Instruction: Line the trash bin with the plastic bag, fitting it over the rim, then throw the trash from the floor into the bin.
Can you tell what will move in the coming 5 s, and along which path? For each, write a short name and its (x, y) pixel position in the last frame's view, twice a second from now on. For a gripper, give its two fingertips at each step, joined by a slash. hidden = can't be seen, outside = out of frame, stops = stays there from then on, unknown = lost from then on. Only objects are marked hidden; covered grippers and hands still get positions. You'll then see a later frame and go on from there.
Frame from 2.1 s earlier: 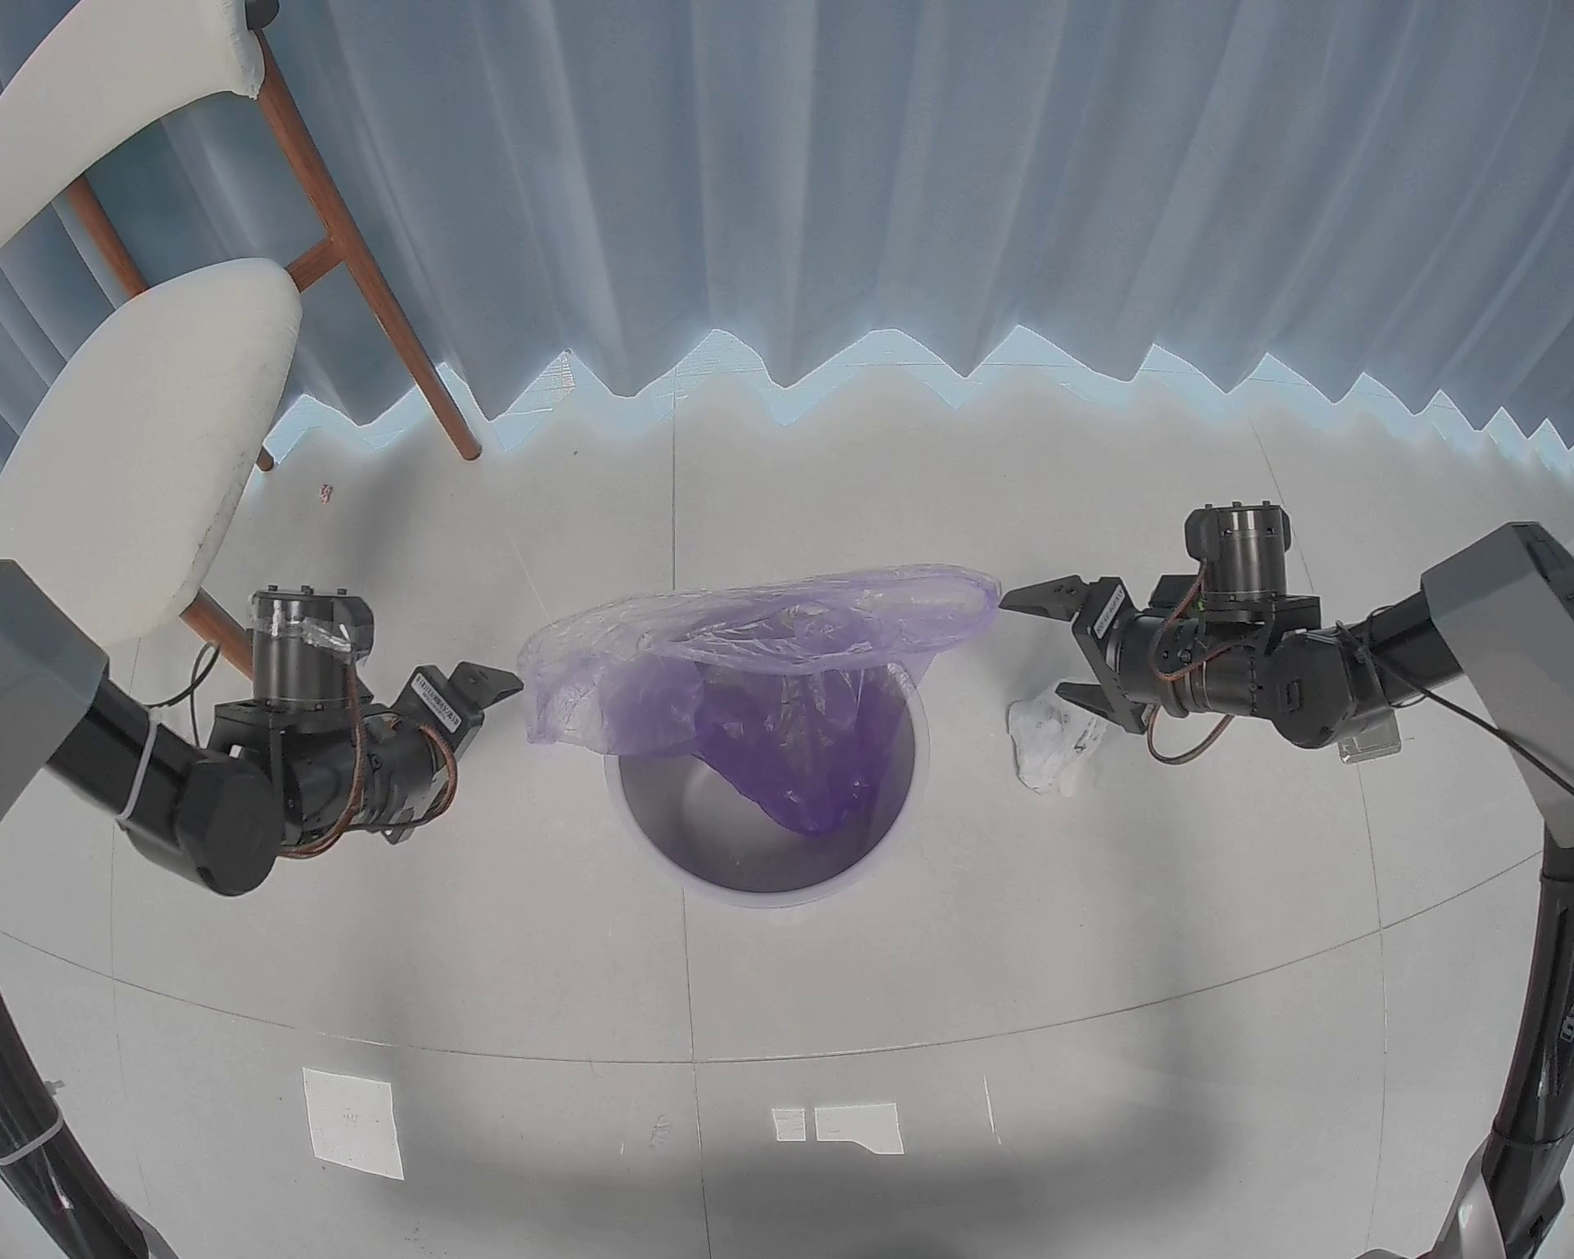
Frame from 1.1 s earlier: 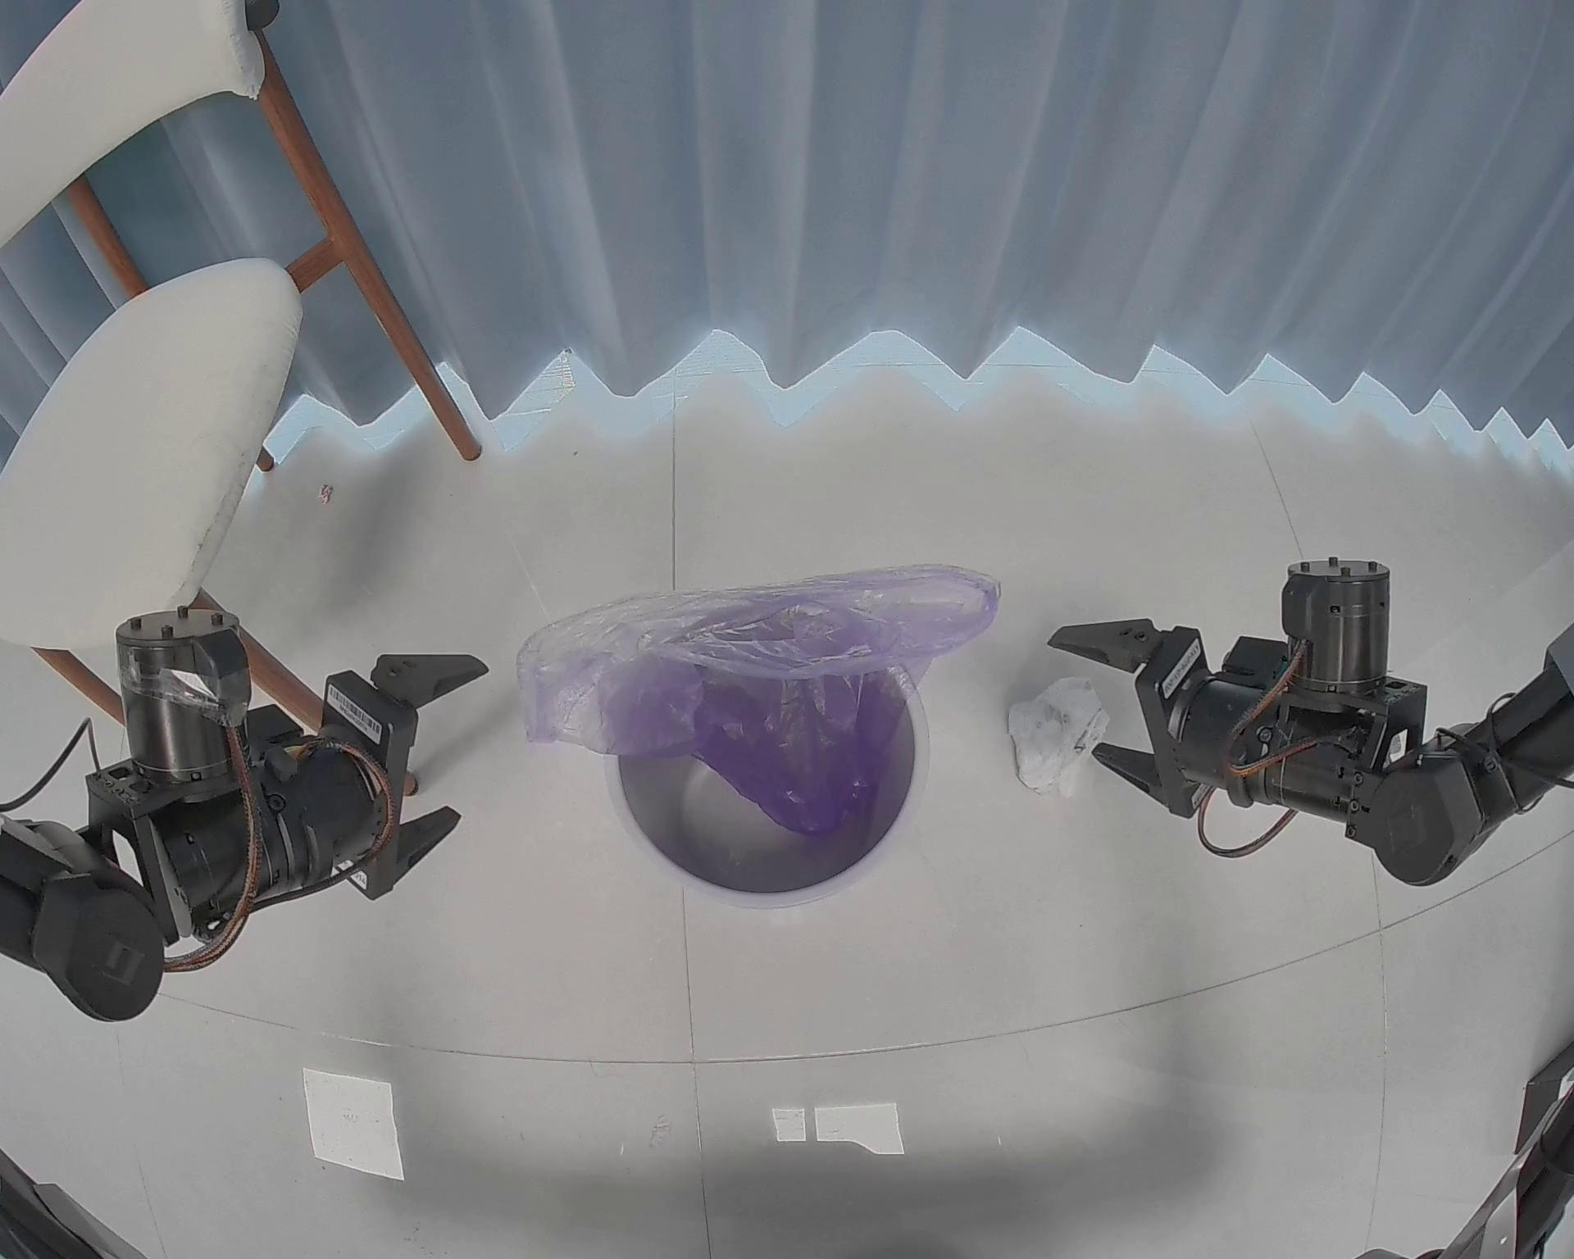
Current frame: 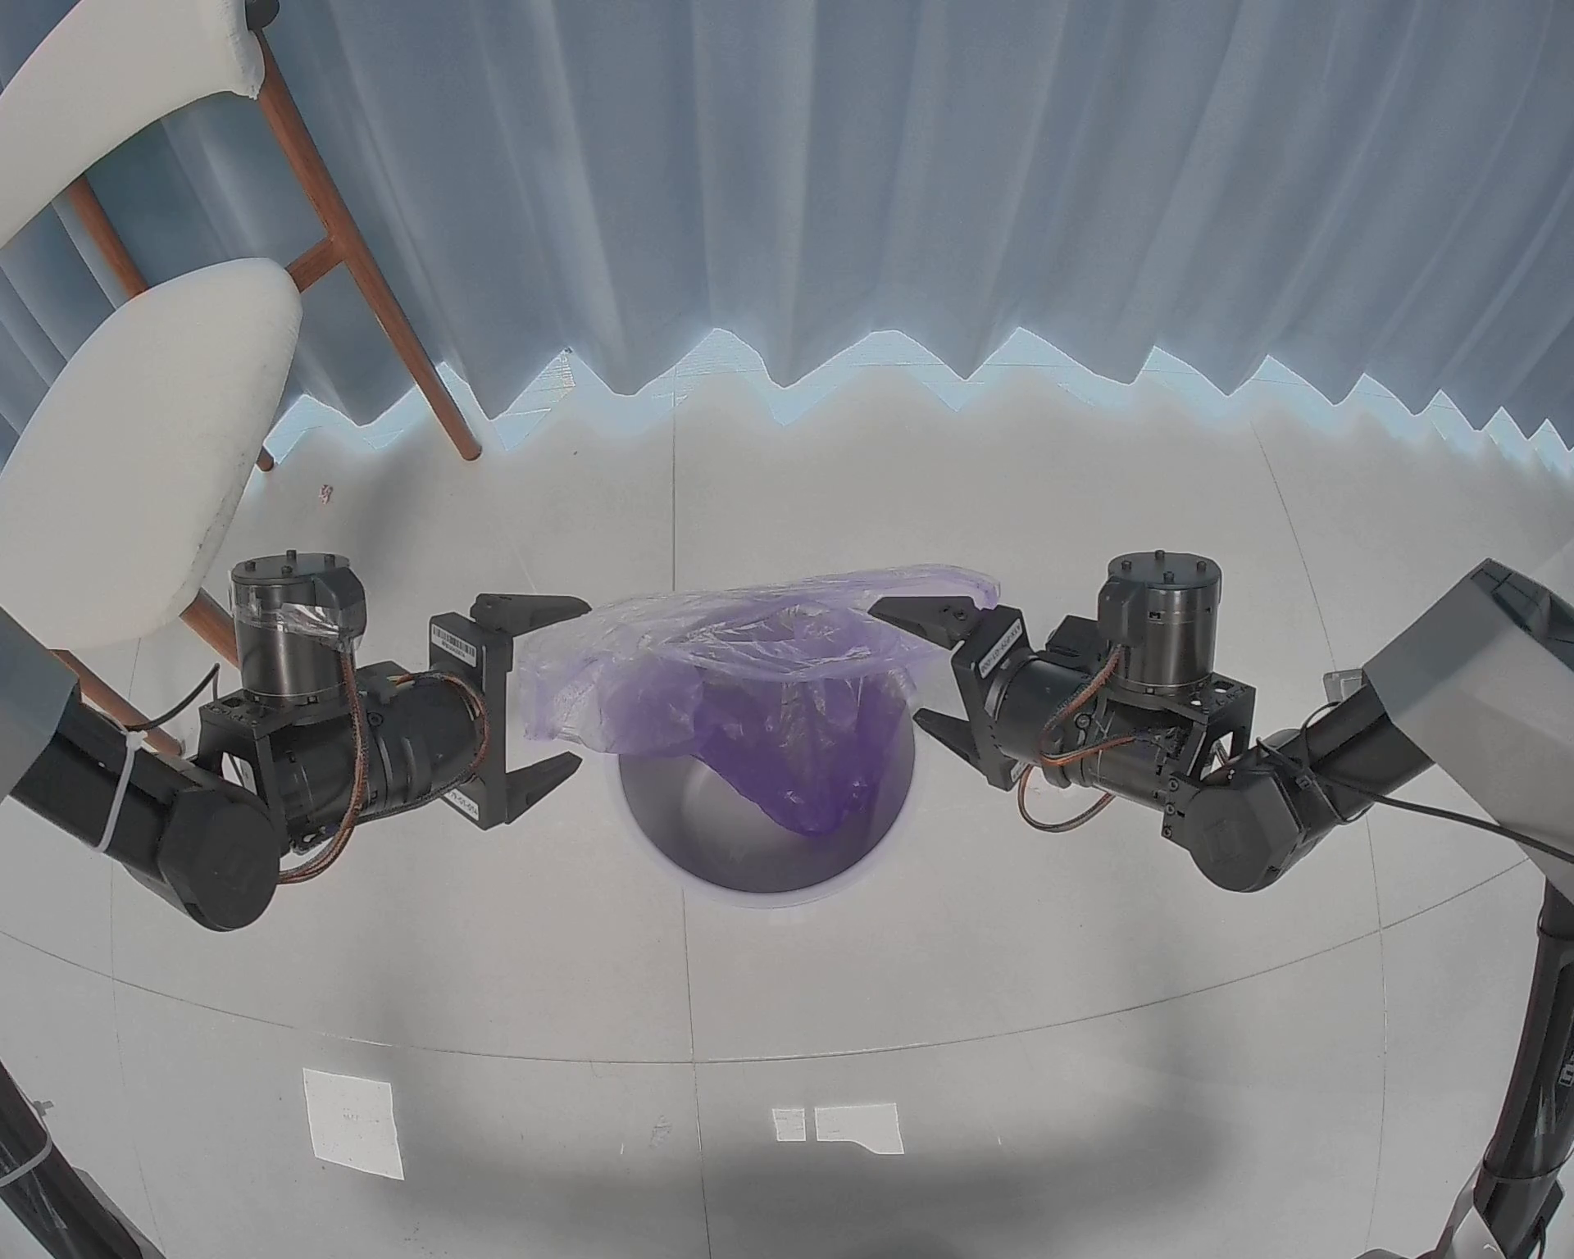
purple plastic bag: (762, 679) (762, 679) (770, 679) (770, 711) (772, 745) (776, 780) (779, 808) (776, 802) (772, 789) (765, 770) (758, 764)
robot's left gripper: (578, 755)/(585, 611) (599, 751)/(607, 617) (611, 703)/(612, 696) (600, 760)/(601, 753) (583, 873)/(585, 867) (582, 955)/(585, 950) (581, 976)/(583, 971) (590, 974)/(593, 969) (596, 940)/(599, 936) (568, 913)/(571, 909) (570, 911)/(573, 907)
robot's right gripper: (875, 621)/(918, 725) (851, 617)/(895, 718) (865, 691)/(868, 697) (912, 741)/(915, 746) (964, 814)/(967, 819) (1010, 876)/(1013, 881) (1008, 907)/(1011, 911) (989, 931)/(992, 934) (948, 916)/(952, 918) (924, 888)/(928, 890) (933, 877)/(937, 879)

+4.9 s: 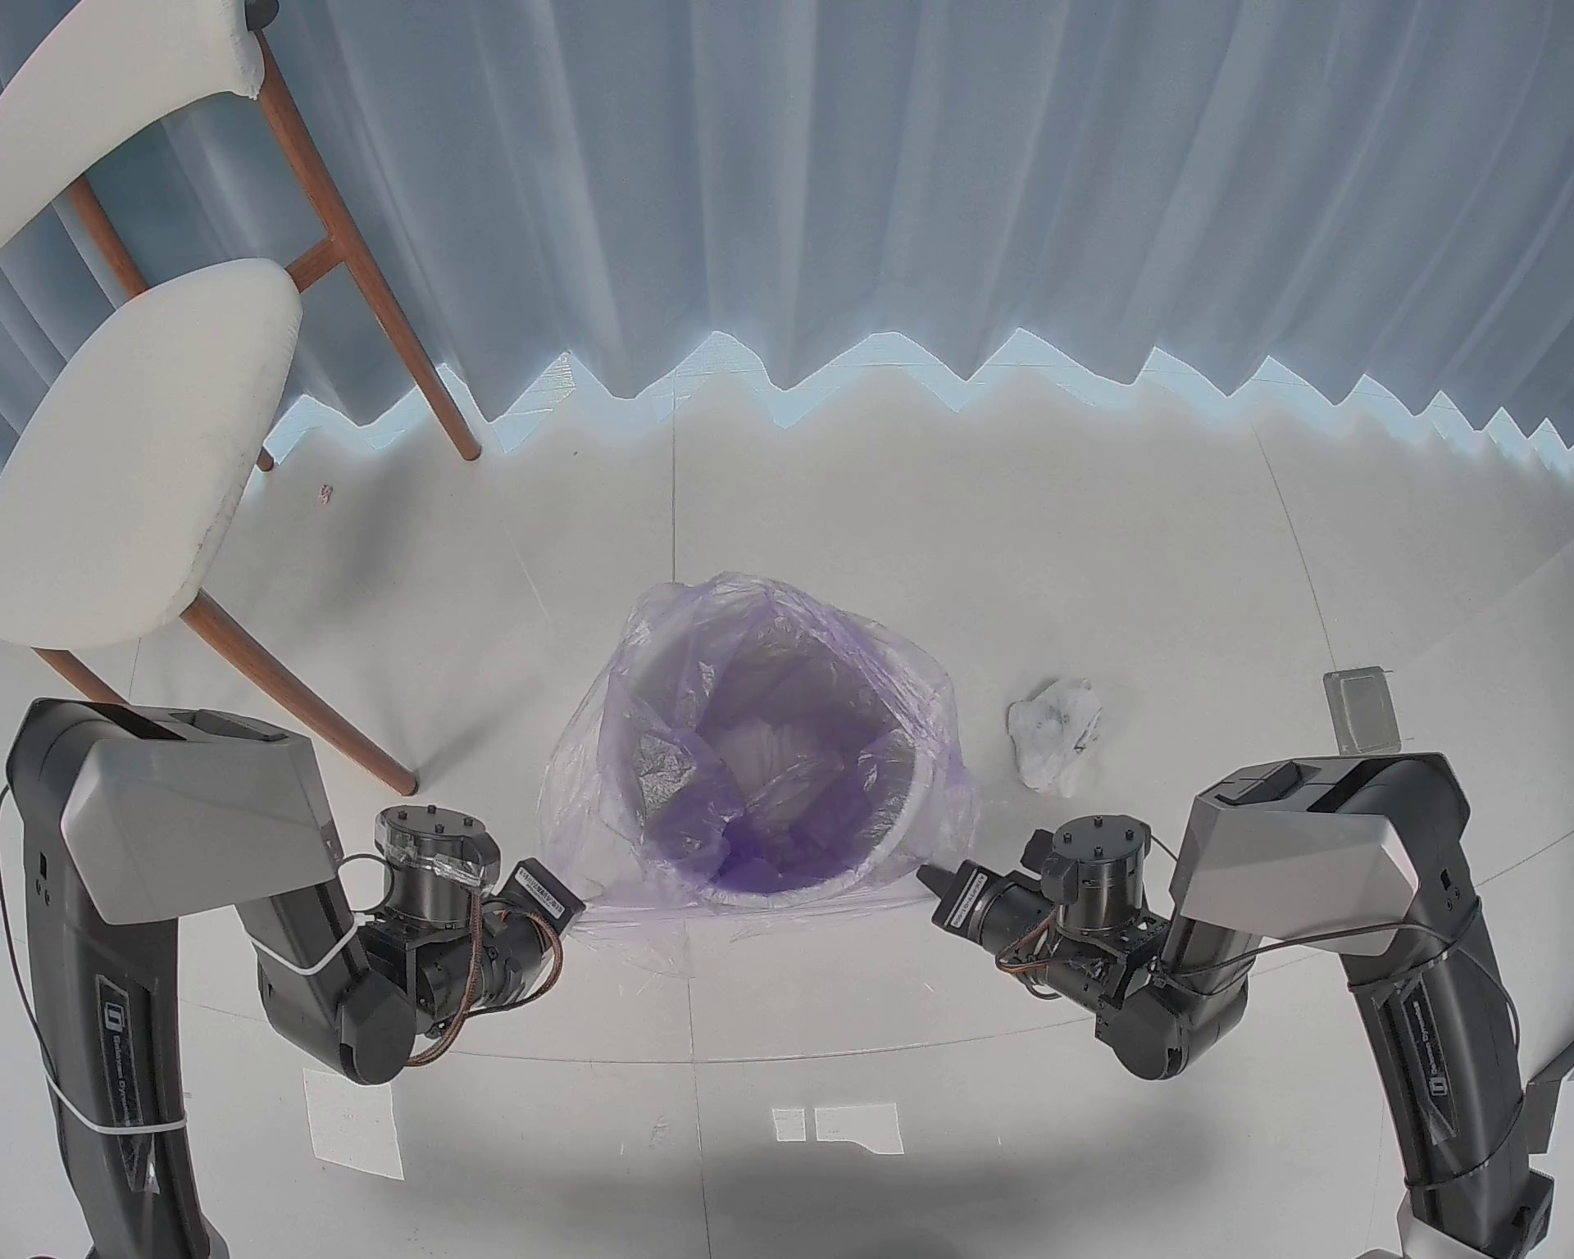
robot's left gripper: (569, 911)/(571, 907) (550, 936)/(579, 897) (528, 980)/(593, 898) (473, 964)/(537, 877) (375, 930)/(462, 882) (307, 941)/(393, 885) (282, 942)/(366, 883) (288, 950)/(374, 893) (291, 954)/(378, 897) stops
robot's right gripper: (932, 877)/(936, 878) (911, 881)/(973, 908) (947, 904)/(1020, 935) (1001, 901)/(1075, 932) (1072, 862)/(1154, 870) (1003, 805)/(1092, 751) (905, 785)/(983, 684) (852, 761)/(927, 666) (854, 724)/(901, 666) (885, 672)/(889, 667) (900, 628)/(904, 627)

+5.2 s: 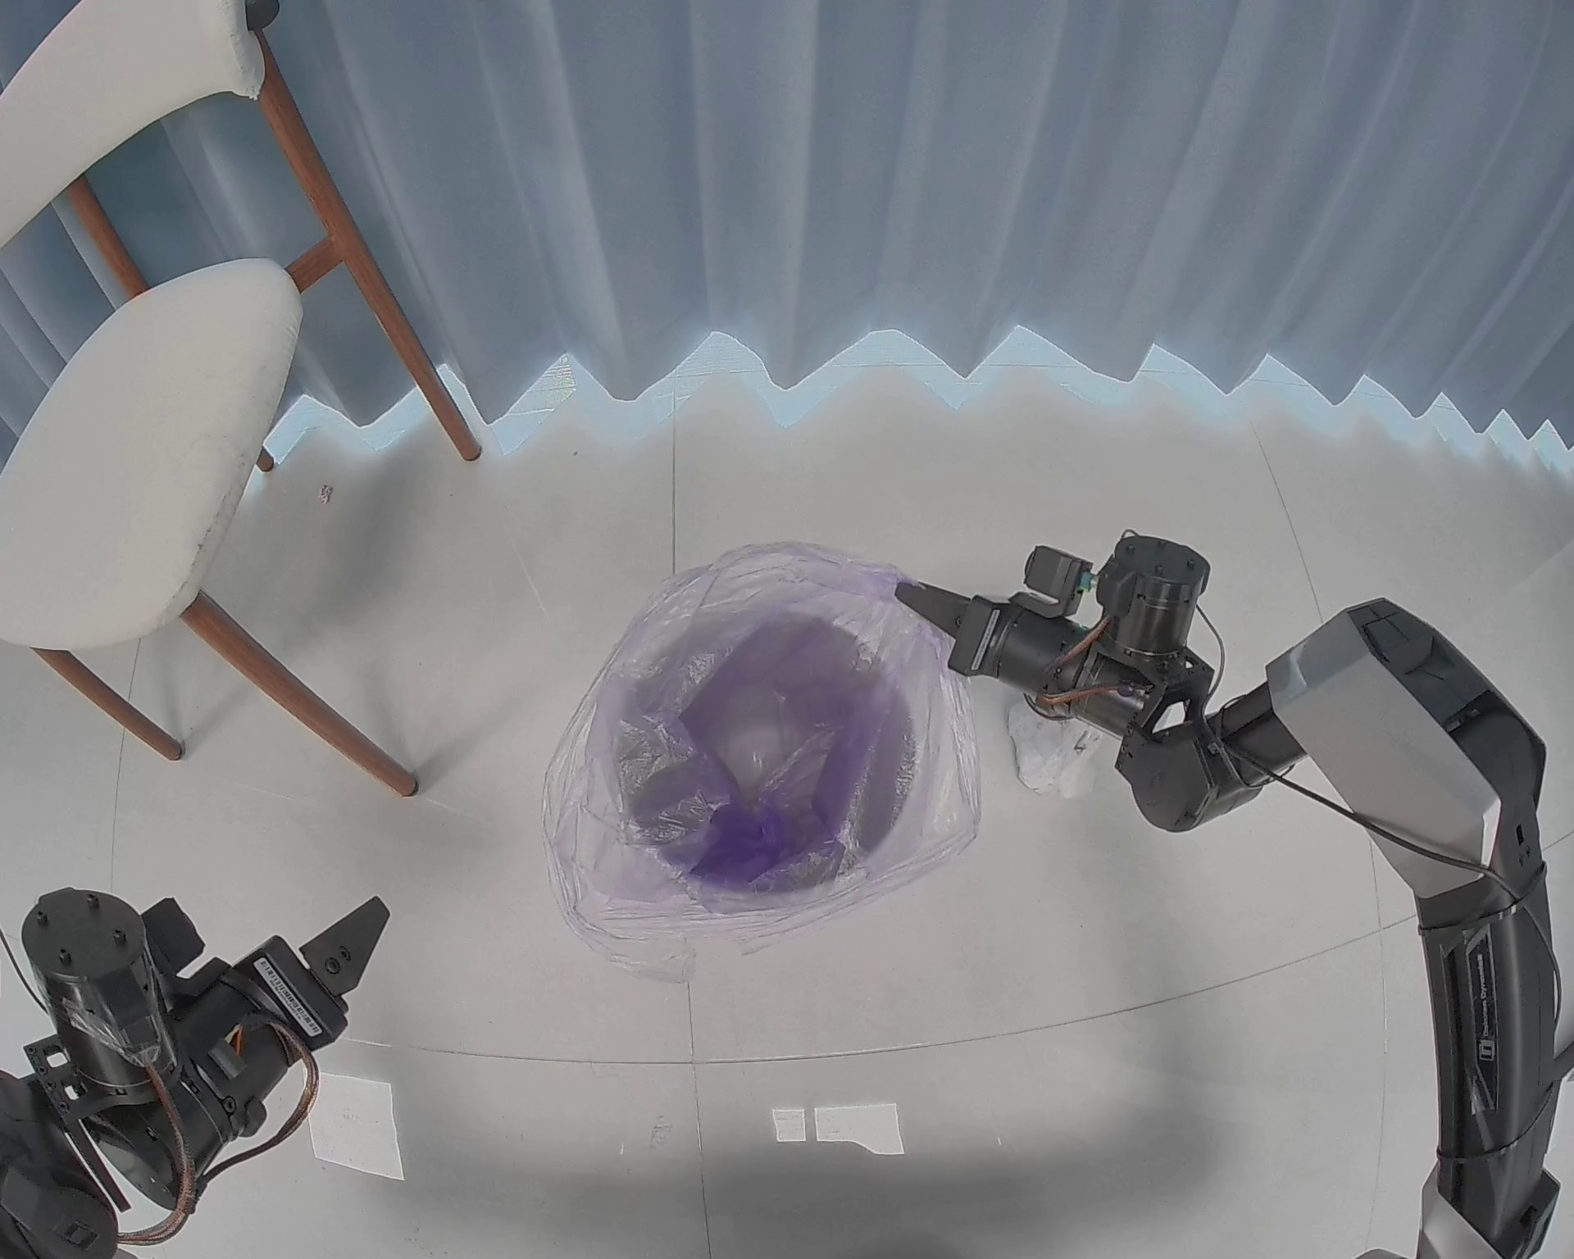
robot's right gripper: (902, 598)/(906, 598) (897, 556)/(900, 557) (896, 628)/(899, 629) (891, 665)/(899, 668) (941, 572)/(983, 627) (1002, 593)/(1047, 648) (1017, 778)/(1078, 777) (978, 803)/(1035, 788) (971, 788)/(1020, 766) (960, 807)/(1013, 779) (946, 725)/(1011, 719)

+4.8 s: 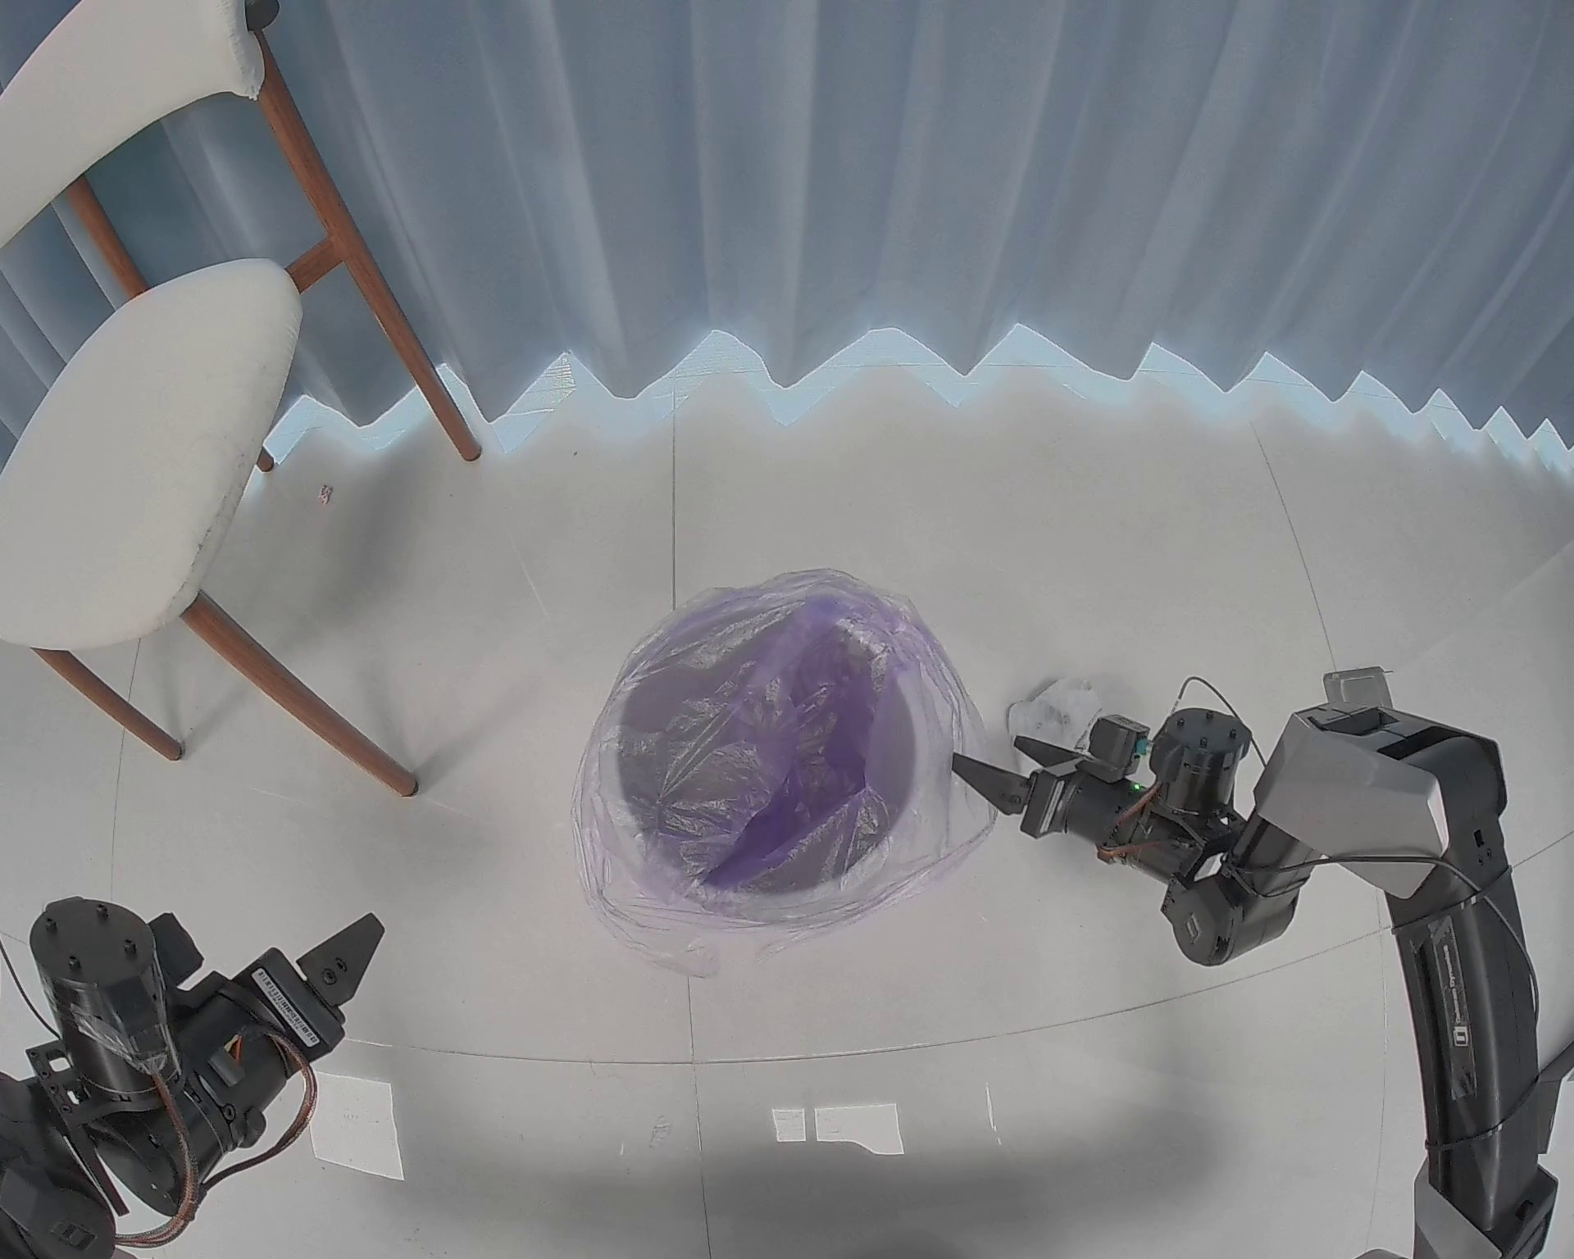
crumpled white paper: (1058, 735) (1058, 735) (1062, 734) (1075, 716) (1086, 702) stops
robot's left gripper: (291, 987)/(377, 928) (291, 994)/(377, 935) (291, 996)/(377, 936) (288, 994)/(374, 934) (278, 983)/(358, 918) (284, 952)/(359, 887) (325, 768)/(409, 715) (475, 638)/(562, 606) (539, 637)/(631, 624) (561, 666)/(646, 663) (597, 669)/(602, 669)
robot's right gripper: (954, 766)/(1016, 751) (931, 691)/(998, 692) (910, 741)/(978, 734) (937, 773)/(1010, 776) (968, 616)/(1034, 652) (1009, 650)/(1075, 697) (1093, 738)/(1158, 785) (1188, 829)/(1239, 860) (1195, 840)/(1244, 869) (1153, 877)/(1208, 902) (1149, 881)/(1204, 904)

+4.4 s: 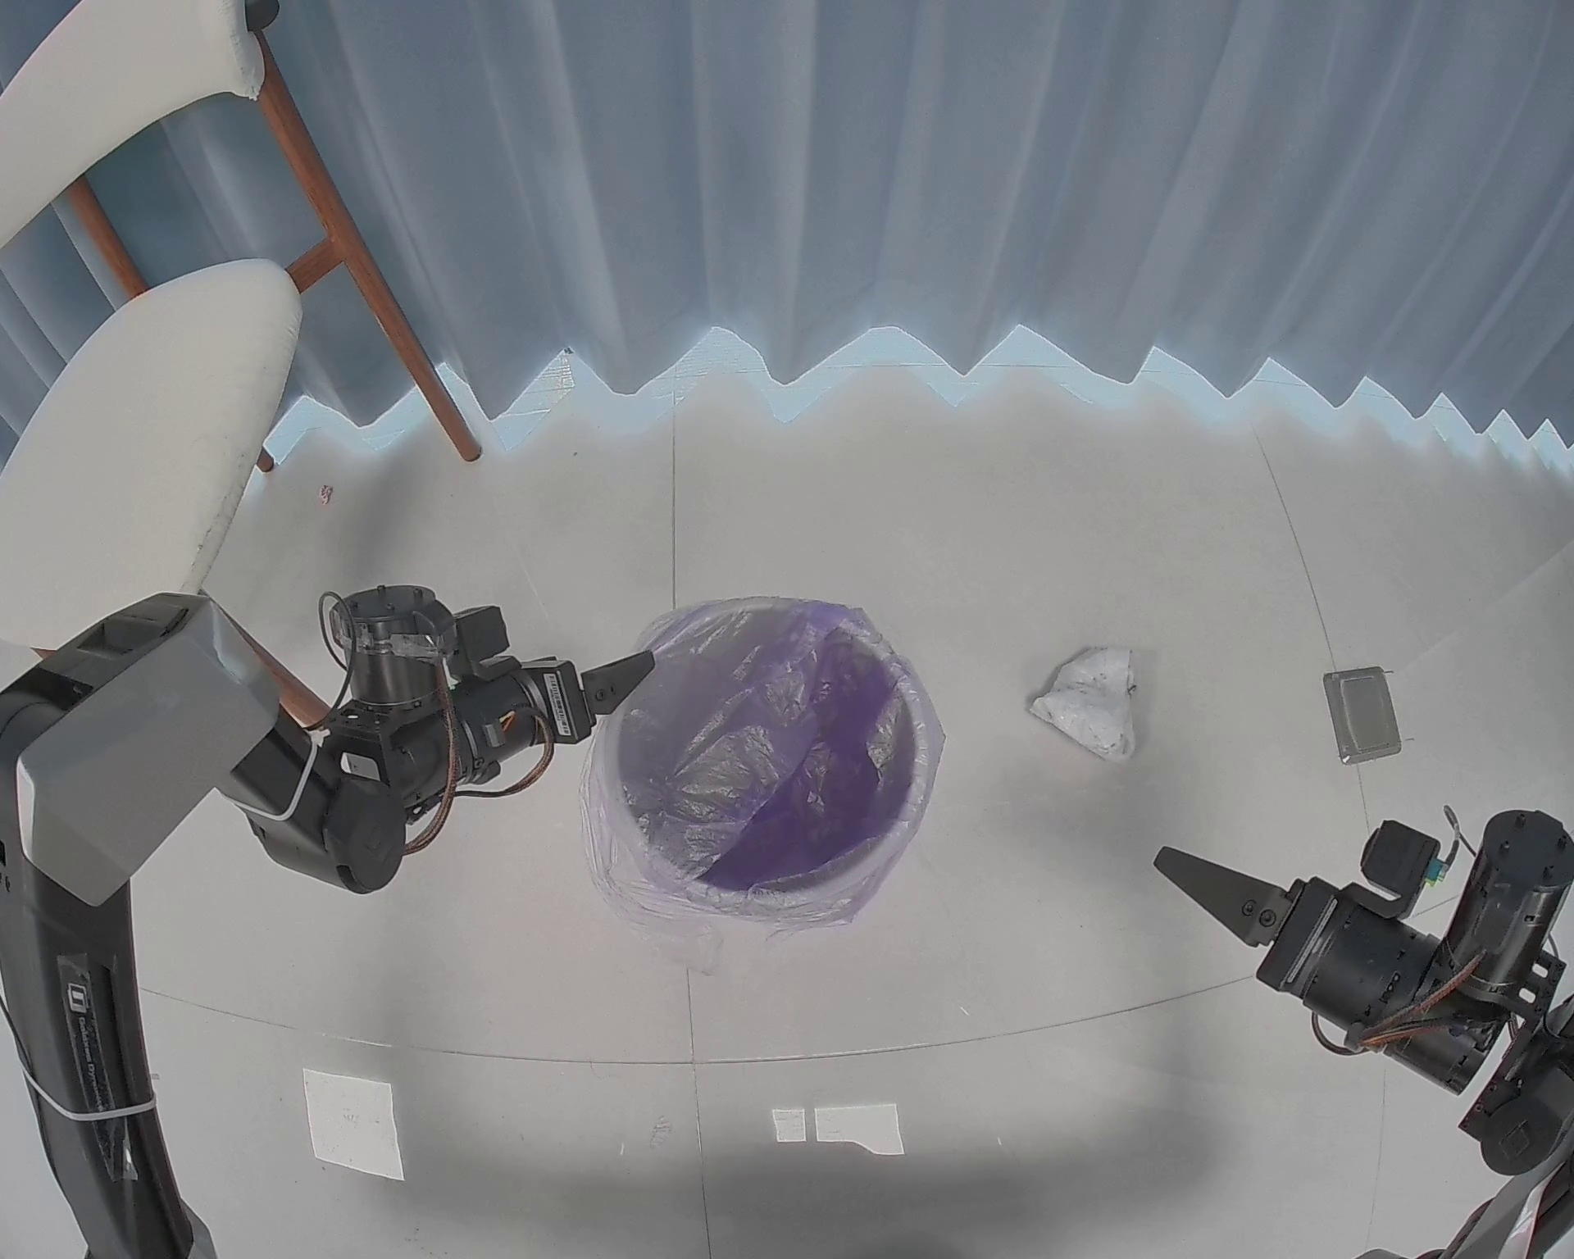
robot's left gripper: (557, 664)/(648, 660) (598, 669)/(603, 669) (561, 705)/(565, 705) (502, 780)/(595, 782) (510, 810)/(601, 814) (514, 771)/(606, 774) (528, 719)/(618, 717) (535, 716)/(623, 712) (522, 749)/(608, 744) (527, 775)/(613, 770) (532, 788)/(616, 783)
robot's right gripper: (1161, 870)/(1216, 896) (1148, 881)/(1204, 905) (1148, 881)/(1203, 905) (1145, 883)/(1199, 911) (1145, 882)/(1196, 916) (1139, 888)/(1190, 921) stops

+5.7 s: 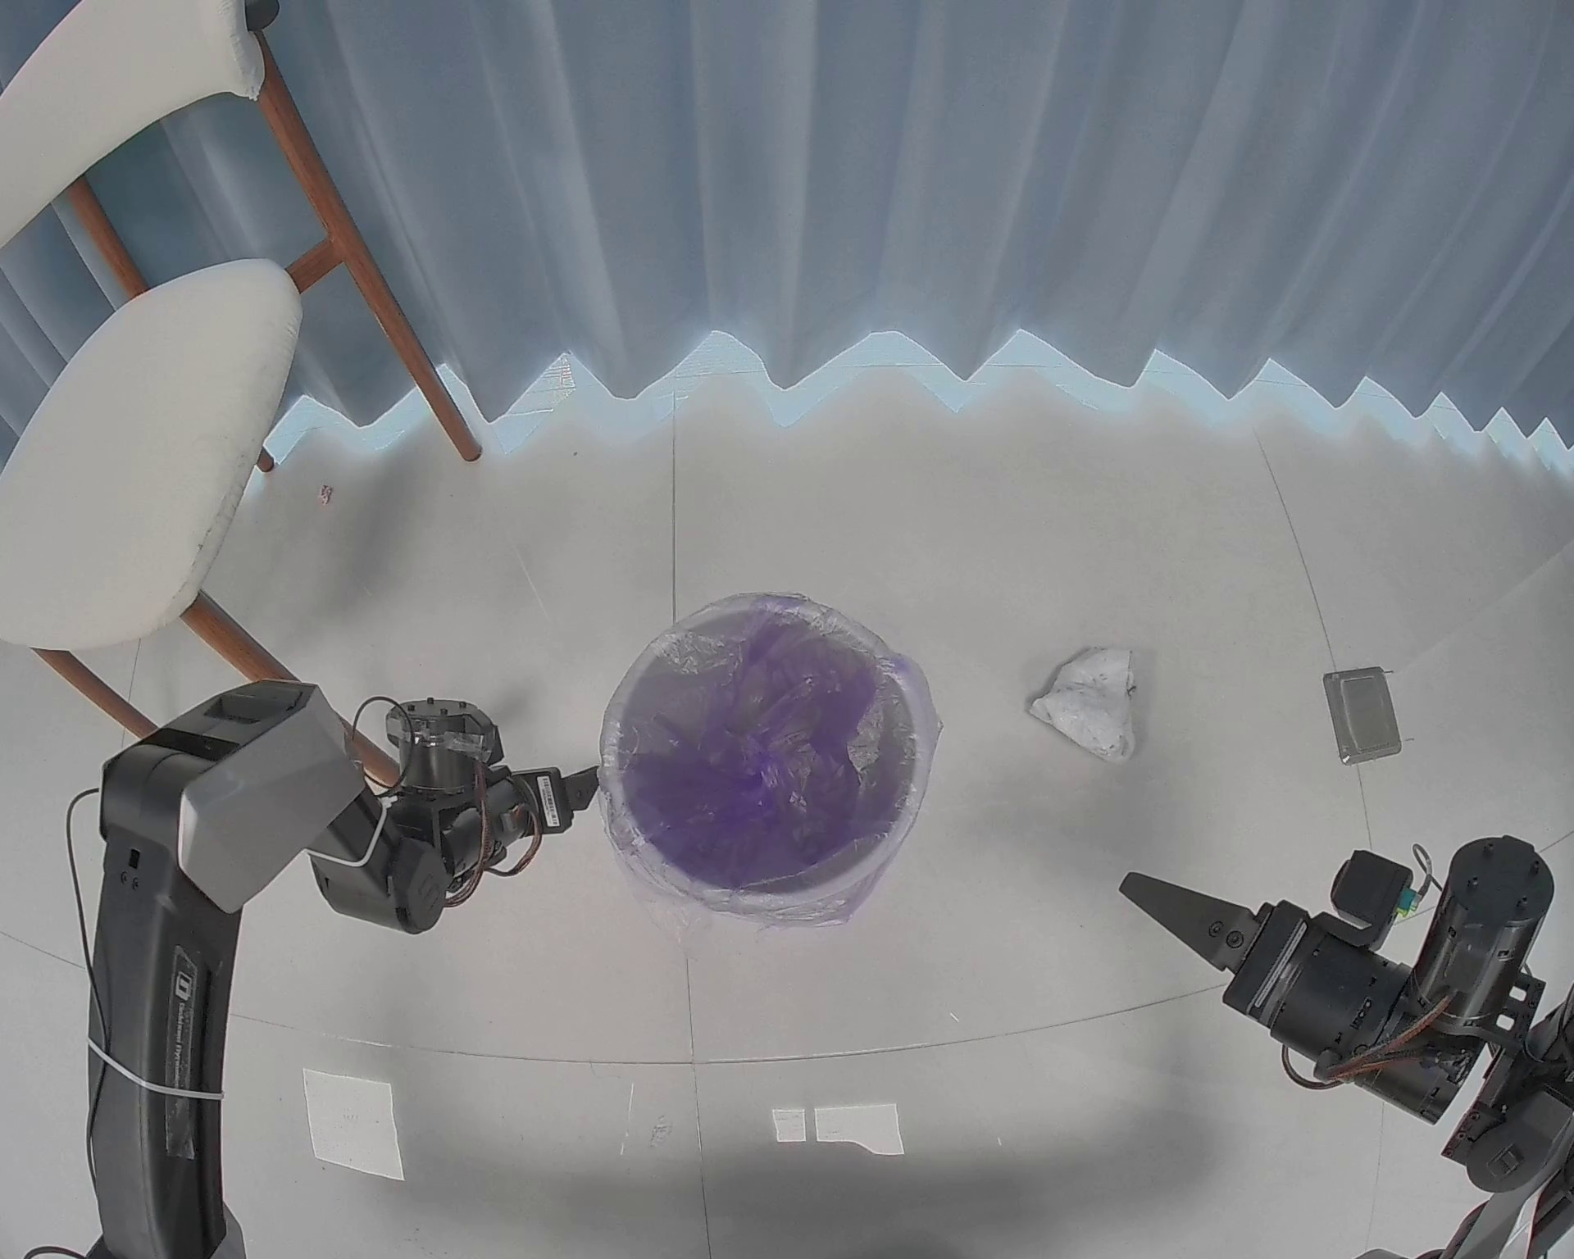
robot's left gripper: (508, 784)/(596, 775) (470, 841)/(570, 837) (514, 908)/(623, 923) (538, 957)/(645, 974) (557, 940)/(661, 943) (572, 928)/(673, 926) (577, 912)/(677, 908) (571, 914)/(669, 907) (587, 875)/(684, 864) (593, 895)/(690, 885) (581, 919)/(679, 911)
robot's right gripper: (1127, 896)/(1182, 934) (1097, 933)/(1160, 968) (987, 1034)/(1074, 1043) (887, 1041)/(983, 1047) (854, 951)/(942, 971) (843, 933)/(929, 953) (844, 905)/(929, 925) (839, 911)/(927, 928) (830, 899)/(922, 912) (835, 907)/(929, 924) (846, 914)/(942, 940)

